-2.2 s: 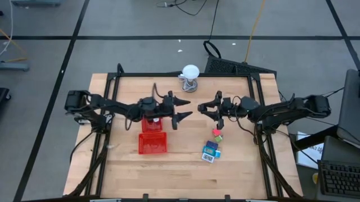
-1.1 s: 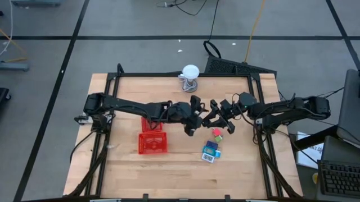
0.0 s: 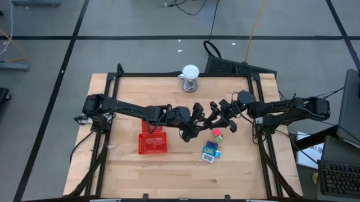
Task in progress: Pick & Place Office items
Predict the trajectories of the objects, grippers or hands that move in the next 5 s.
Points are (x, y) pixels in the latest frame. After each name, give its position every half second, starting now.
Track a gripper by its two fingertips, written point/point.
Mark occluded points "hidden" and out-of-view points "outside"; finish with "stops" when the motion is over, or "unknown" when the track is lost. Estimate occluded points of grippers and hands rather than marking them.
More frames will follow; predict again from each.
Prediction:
small black item: (206, 125) (206, 126) (200, 122) (185, 112) hidden hidden hidden hidden hidden (148, 120) (148, 120)
robot's left gripper: (209, 121)/(206, 128) (210, 125)/(206, 130) (208, 121)/(205, 126) (184, 107)/(183, 113) (160, 101)/(161, 106) (150, 106)/(152, 110) (151, 109)/(153, 113) (152, 112)/(153, 116) (152, 111)/(154, 119) (155, 103)/(159, 115) (157, 91)/(160, 105)

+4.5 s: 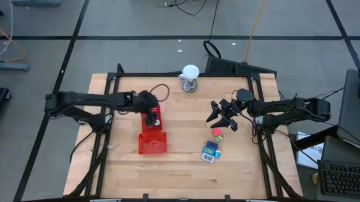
small pink item: (217, 132) hidden hidden (217, 132) (216, 131) (210, 126) (203, 121) (198, 115) (195, 107) (192, 103) (191, 103)
robot's left gripper: (155, 103)/(159, 115) (157, 91)/(160, 105) (164, 95)/(166, 109) (166, 95)/(169, 109) (167, 95)/(169, 108) (167, 94)/(170, 107) (168, 94)/(171, 107) (179, 102)/(181, 115) (185, 101)/(189, 112) (184, 96)/(190, 104) (192, 99)/(198, 108)
robot's right gripper: (210, 126)/(206, 121) (211, 126)/(206, 121) (204, 131)/(204, 125) (214, 130)/(216, 122) (213, 133)/(215, 127) (213, 130)/(214, 125) (202, 124)/(203, 119) (195, 117)/(195, 111) (191, 108)/(192, 102) (188, 106)/(189, 100) (188, 105)/(189, 100)

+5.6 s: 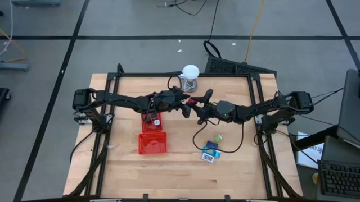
small black item: (148, 120) (148, 120) (148, 120) (148, 120) (148, 120) (148, 120) (149, 121) (150, 124) stops
small pink item: (191, 102) (187, 98) hidden hidden hidden hidden hidden hidden hidden hidden (148, 119)
robot's left gripper: (190, 96)/(196, 103) (187, 96)/(190, 100) (154, 94)/(158, 98) (144, 105)/(147, 109) (143, 107)/(147, 111) (144, 110)/(148, 113) (145, 110)/(149, 113) (145, 113)/(148, 116) (145, 114)/(150, 119) (148, 114)/(152, 120) (145, 94)/(152, 100)
robot's right gripper: (189, 104)/(190, 98) (189, 105)/(192, 97) (196, 107)/(198, 100) (200, 108)/(203, 100) stops

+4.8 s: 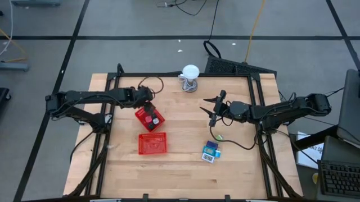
small black item: (151, 126) (151, 126) (149, 127) (145, 128) stops
small green item: (219, 139) (219, 139) (219, 139) (219, 139) (219, 139) (219, 139) (219, 139) (218, 139) (215, 136) (208, 125) (201, 113)
dark item with white cap: (155, 118) (155, 118) (153, 120) (151, 123) stops
robot's left gripper: (143, 98)/(150, 104) (161, 99)/(167, 105) (165, 116)/(169, 122) (164, 126)/(166, 133) (164, 125)/(164, 132) (168, 106)/(168, 113) (168, 101)/(169, 110) (168, 100)/(169, 109) (167, 99)/(169, 107) (179, 102)/(181, 111) (193, 111)/(193, 121)
robot's right gripper: (200, 107)/(203, 100) (200, 106)/(203, 100) (200, 106)/(203, 99) (200, 106)/(203, 99) (200, 107)/(203, 100) (213, 135)/(213, 128) (220, 141)/(220, 134) (219, 142)/(218, 135) (215, 139)/(214, 134) (206, 120)/(206, 115) (201, 114)/(202, 109)

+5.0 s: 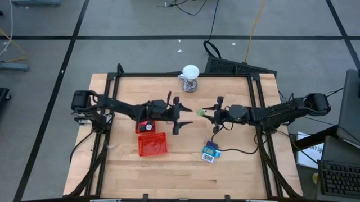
small green item: (201, 113) (199, 114) (197, 113) (196, 110) (195, 107) (194, 110) (180, 107) (157, 105) hidden hidden hidden
robot's left gripper: (193, 111)/(193, 121) (195, 107)/(196, 117) (196, 107)/(196, 117) (196, 110)/(196, 115) (196, 104)/(197, 109) (195, 108)/(195, 113) (183, 104)/(183, 109) (158, 103)/(160, 107) (142, 108)/(144, 112) (143, 113)/(144, 117) (148, 111)/(149, 116)

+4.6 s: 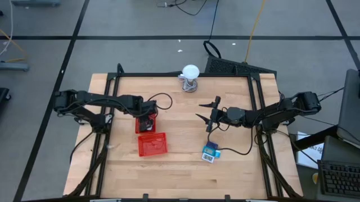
robot's left gripper: (143, 113)/(145, 117) (148, 111)/(149, 116) (147, 108)/(149, 112) (148, 109)/(150, 113) (150, 111)/(151, 116) (149, 110)/(152, 117) (160, 102)/(162, 109) (156, 100)/(157, 106) (159, 105)/(159, 111) stops
robot's right gripper: (196, 113)/(198, 105) (196, 114)/(198, 106) (196, 114)/(198, 106) (196, 114)/(198, 106) (196, 114)/(198, 106) (196, 114)/(198, 106) (196, 117)/(198, 109) (207, 129)/(207, 120) (215, 151)/(214, 142) (221, 167)/(219, 157) (215, 154)/(215, 146)

